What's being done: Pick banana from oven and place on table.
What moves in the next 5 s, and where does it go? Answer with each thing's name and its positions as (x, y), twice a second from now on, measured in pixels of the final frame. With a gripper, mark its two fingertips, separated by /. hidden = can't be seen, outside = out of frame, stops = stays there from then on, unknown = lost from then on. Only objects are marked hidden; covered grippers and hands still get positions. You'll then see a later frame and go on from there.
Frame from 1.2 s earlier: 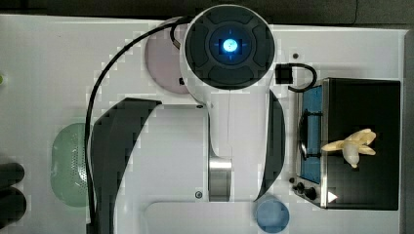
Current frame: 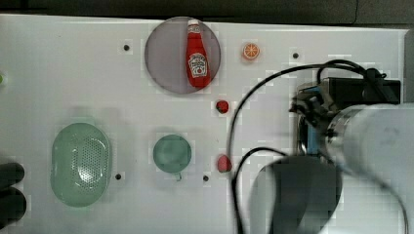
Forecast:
peeled toy banana: hidden hidden (352, 146) (350, 143) (343, 131) (364, 122) (311, 79) hidden hidden hidden hidden
gripper: (328, 149)/(304, 111) (371, 160)/(349, 130) (374, 163)/(353, 135) (363, 168)/(346, 146) (349, 144)/(340, 134) (380, 152)/(366, 141) (326, 100)/(308, 88) (197, 91)/(182, 84) (209, 137)/(199, 130) (234, 148)/(223, 138) (232, 145)/(210, 127)

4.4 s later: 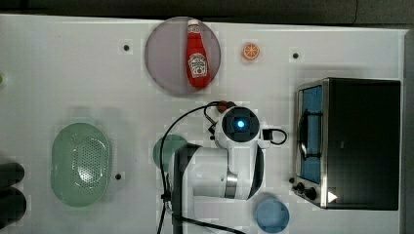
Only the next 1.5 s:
gripper: (233, 150)/(223, 141) (233, 147)/(211, 128) (231, 129)/(204, 107) (256, 155)/(213, 119)

